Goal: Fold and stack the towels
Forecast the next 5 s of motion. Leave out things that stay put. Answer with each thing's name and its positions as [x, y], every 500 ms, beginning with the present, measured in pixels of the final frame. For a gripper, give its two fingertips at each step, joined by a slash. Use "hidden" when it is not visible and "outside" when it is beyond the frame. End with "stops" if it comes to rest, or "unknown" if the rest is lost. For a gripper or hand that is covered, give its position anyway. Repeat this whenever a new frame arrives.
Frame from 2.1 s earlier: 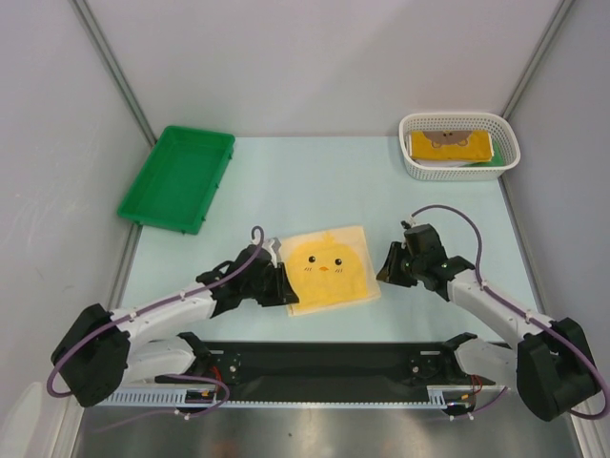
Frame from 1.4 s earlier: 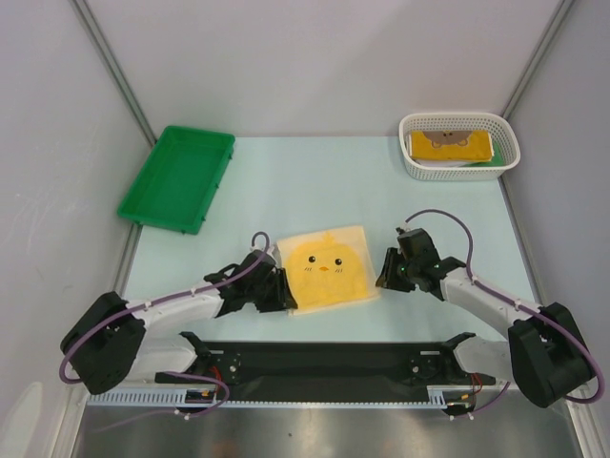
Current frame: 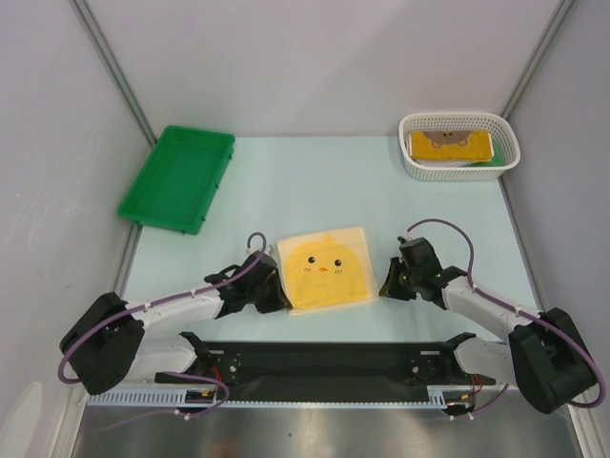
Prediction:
robot's left gripper: [290, 306]/[290, 306] [284, 307]/[292, 305] [286, 305]/[294, 304] [289, 306]/[295, 304] [292, 305]/[292, 305] [292, 305]/[292, 305] [297, 297]/[297, 297] [283, 313]/[283, 313] [280, 313]/[285, 312] [276, 266]/[286, 264] [268, 259]/[277, 257]
robot's right gripper: [380, 293]/[381, 293] [378, 293]/[382, 293] [378, 293]/[381, 294] [378, 293]/[381, 294] [377, 293]/[381, 294] [376, 293]/[379, 293] [376, 287]/[376, 287] [373, 297]/[373, 297] [370, 298]/[373, 298] [359, 280]/[363, 281] [350, 297]/[355, 297]

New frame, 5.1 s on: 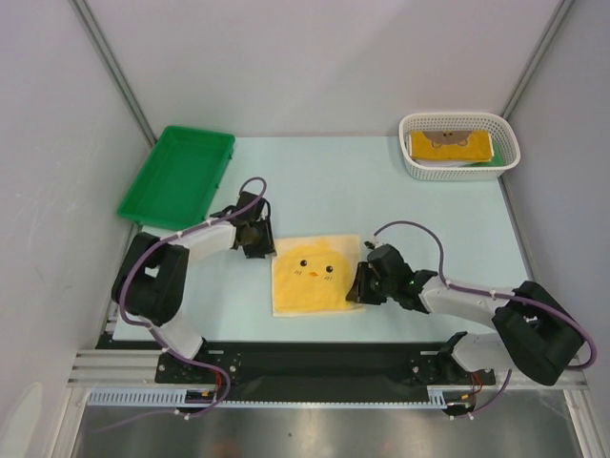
yellow chick towel: [317, 275] [317, 275] [317, 273] [317, 272] [318, 271] [318, 270] [318, 270] [318, 266] [320, 255] [321, 254] [321, 261]
robot's left gripper: [265, 255]/[275, 253] [284, 241]/[293, 239] [280, 244]/[289, 242] [278, 240]/[287, 239] [270, 231]/[281, 230] [272, 229]/[281, 231] [276, 236]/[278, 237] [278, 231]/[278, 231] [281, 213]/[281, 213] [275, 220]/[275, 220] [275, 246]/[275, 246]
robot's right gripper: [347, 297]/[353, 298] [341, 249]/[345, 249] [348, 245]/[352, 245] [346, 237]/[351, 237] [351, 236]/[358, 236] [353, 229]/[361, 227] [356, 232]/[361, 230] [359, 232]/[359, 232] [364, 216]/[364, 216] [367, 219]/[367, 219] [365, 245]/[365, 245]

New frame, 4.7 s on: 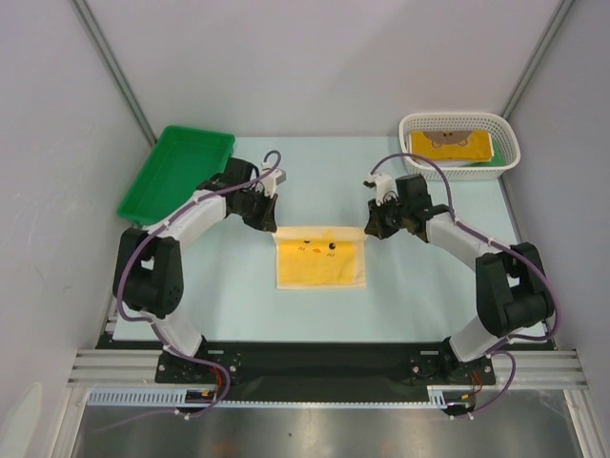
yellow chick towel: [321, 257] [321, 264] [320, 266] stops
robot's left gripper: [275, 229]/[275, 229] [275, 257]/[275, 257] [274, 268]/[274, 268] [269, 279]/[274, 281] [276, 264]/[285, 265] [276, 287]/[283, 288] [288, 272]/[297, 272] [295, 279]/[305, 278] [283, 262]/[293, 260] [281, 253]/[293, 252] [294, 291]/[304, 291]
robot's right gripper: [367, 230]/[367, 230] [367, 255]/[367, 255] [366, 265]/[366, 265] [367, 275]/[373, 274] [355, 259]/[362, 259] [357, 281]/[362, 280] [351, 275]/[356, 275] [346, 281]/[351, 281] [361, 254]/[365, 255] [363, 246]/[378, 248] [352, 271]/[368, 273]

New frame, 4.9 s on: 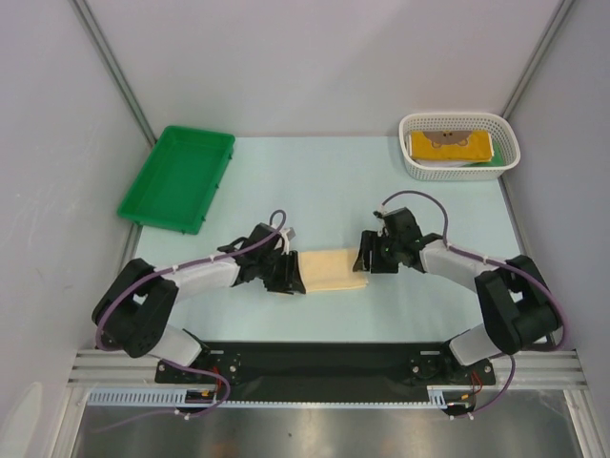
yellow chick towel: [320, 270] [321, 271] [326, 273] [336, 236] [373, 176] [417, 150] [441, 138] [450, 140] stops
robot's left gripper: [294, 291]/[305, 290] [293, 293]/[303, 293] [287, 274]/[299, 273] [267, 242]/[279, 240] [276, 253]/[288, 251] [282, 254]/[293, 253] [283, 256]/[294, 254] [283, 254]/[295, 252] [283, 231]/[297, 231] [269, 163]/[294, 173] [262, 200]/[286, 212]
robot's right gripper: [354, 269]/[370, 270] [352, 274]/[362, 274] [364, 277]/[364, 277] [367, 216]/[367, 216] [400, 159]/[400, 159] [454, 143]/[454, 143] [476, 137]/[476, 137] [481, 134]/[497, 141] [472, 123]/[497, 135] [409, 146]/[442, 154] [418, 208]/[451, 213]

